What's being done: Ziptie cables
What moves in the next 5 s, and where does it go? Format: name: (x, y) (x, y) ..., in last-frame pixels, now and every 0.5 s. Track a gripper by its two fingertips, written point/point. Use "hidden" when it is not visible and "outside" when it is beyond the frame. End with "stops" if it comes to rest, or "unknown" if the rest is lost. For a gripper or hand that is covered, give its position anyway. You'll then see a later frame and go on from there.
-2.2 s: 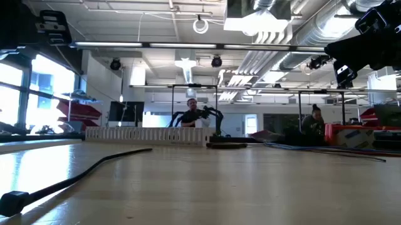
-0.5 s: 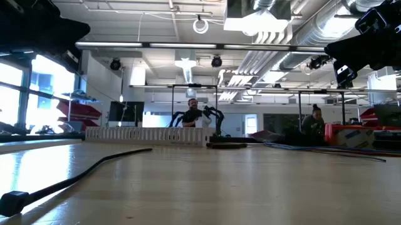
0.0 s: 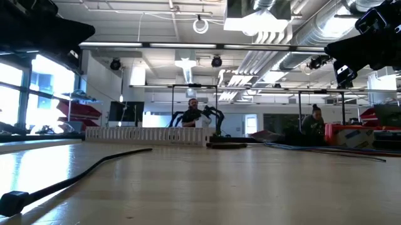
bundle of multicolored cables: (335, 150) (335, 150) (335, 150) (335, 150) (335, 150) (335, 150) (335, 150) (335, 150) (324, 143) (310, 134) (298, 125)
robot's left gripper: (95, 30)/(95, 30) (105, 47)/(101, 43) (121, 50)/(121, 46) (171, 71)/(174, 68) (233, 87)/(238, 84) (270, 120)/(280, 116) (266, 138)/(277, 137) (265, 144)/(271, 143) (275, 127)/(275, 127) (280, 70)/(280, 70) (269, 47)/(269, 47)

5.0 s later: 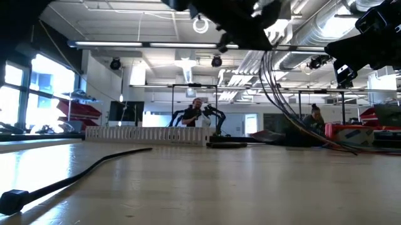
black zip tie: (86, 173) (86, 173) (86, 173) (86, 173) (86, 173) (86, 173) (100, 173) (105, 173) stops
bundle of multicolored cables: (298, 125) (259, 118) (226, 116) (211, 118) (201, 122) (165, 133) (180, 148) (183, 151) stops
robot's left gripper: (269, 47)/(269, 47) (220, 17)/(220, 17) (188, 3)/(188, 3) outside outside (100, 32)/(100, 32) (76, 52)/(76, 44) (97, 43)/(100, 30) (153, 106)/(157, 100) (141, 138)/(145, 136) (142, 158)/(143, 158)
robot's right gripper: (327, 49)/(326, 50) (327, 49)/(326, 50) (327, 49)/(326, 50) (327, 49)/(326, 50) (327, 49)/(326, 50) (327, 49)/(326, 50) (327, 49)/(326, 50) (326, 47)/(325, 48) (326, 40)/(325, 41) stops

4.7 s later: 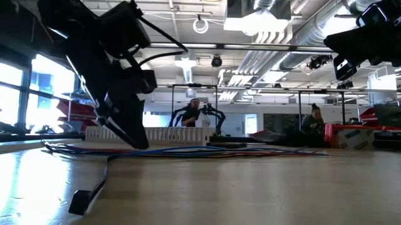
black zip tie: (106, 174) (107, 174) (85, 162) (82, 160) (87, 161) (85, 161) (82, 160) (78, 159) stops
robot's left gripper: (141, 153)/(146, 153) (144, 154)/(144, 154) (158, 115)/(158, 115) (156, 114)/(156, 114) (157, 110)/(157, 110) (158, 109)/(158, 109) (157, 109)/(157, 109) (155, 110)/(160, 107) (157, 108)/(163, 105) (159, 108)/(164, 104) (170, 88)/(174, 83)
robot's right gripper: (326, 41)/(325, 42) (326, 41)/(325, 42) (326, 41)/(325, 42) (326, 41)/(325, 43) (326, 42)/(325, 44) (326, 50)/(325, 51) (326, 48)/(325, 49) (326, 43)/(325, 45) (326, 50)/(325, 51) stops

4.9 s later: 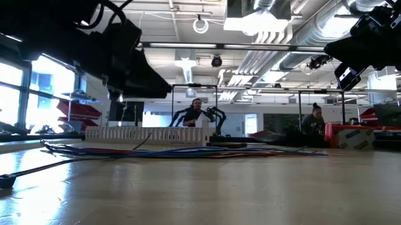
black zip tie: (78, 159) (78, 159) (78, 159) (78, 159) (78, 159) (79, 159) (80, 159) (80, 159) (80, 159) (93, 159) (106, 159)
robot's left gripper: (168, 95)/(172, 90) (175, 80)/(177, 74) (164, 82)/(163, 77) (151, 77)/(152, 74) (151, 77)/(152, 74) (152, 79)/(153, 76) (151, 79)/(153, 75) (151, 77)/(153, 74) (154, 77)/(156, 74) stops
robot's right gripper: (326, 49)/(325, 51) (326, 49)/(325, 51) (325, 49)/(325, 51) (303, 48)/(302, 49) (231, 50)/(230, 52) (199, 131)/(198, 132) (280, 146)/(280, 146) (250, 111)/(250, 111) (216, 115)/(215, 117) (234, 150)/(221, 146) (249, 162)/(243, 159)

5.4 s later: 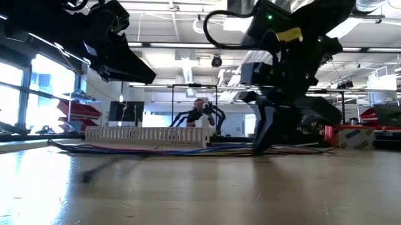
black zip tie: (117, 159) (177, 157) (238, 156) (274, 154) (275, 154) (273, 155) (256, 156) (247, 155) (239, 154) (231, 153) (218, 143)
bundle of multicolored cables: (187, 151) (213, 150) (240, 150) (256, 149) (256, 149) (251, 149) (228, 149) (227, 149) stops
robot's left gripper: (154, 81)/(156, 77) (153, 81)/(155, 77) (153, 81)/(155, 77) (162, 94)/(162, 89) (164, 137)/(160, 139) (150, 157)/(146, 159) (112, 161)/(112, 161) (119, 129)/(109, 131) (174, 99)/(172, 96) (198, 132)/(199, 131) (199, 129)/(199, 127)
robot's right gripper: (261, 154)/(261, 154) (322, 151)/(322, 151) (318, 128)/(309, 123) (273, 101)/(257, 101) (267, 109)/(253, 107) (267, 108)/(253, 107) (238, 91)/(225, 92) (261, 121)/(238, 110) (255, 164)/(227, 142) (235, 165)/(213, 146) (206, 139)/(206, 139)

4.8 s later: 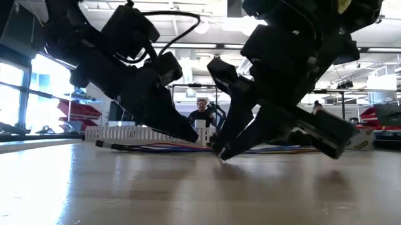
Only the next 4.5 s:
black zip tie: (219, 153) (215, 122) (220, 109) (216, 107) (216, 106) (216, 106) (215, 110) (211, 116) stops
robot's left gripper: (197, 140)/(198, 139) (192, 108)/(190, 104) (207, 79)/(206, 73) (219, 73)/(220, 69) (222, 60)/(222, 60) (221, 59)/(221, 59) (219, 73)/(219, 73) (215, 84)/(215, 84) stops
robot's right gripper: (220, 154)/(217, 152) (209, 123)/(209, 123) (216, 101)/(216, 101) (208, 97)/(208, 97) (210, 99)/(210, 99) (212, 111)/(212, 111) (225, 119)/(225, 123) (230, 120)/(236, 124) (220, 145)/(231, 153) (218, 149)/(224, 154)

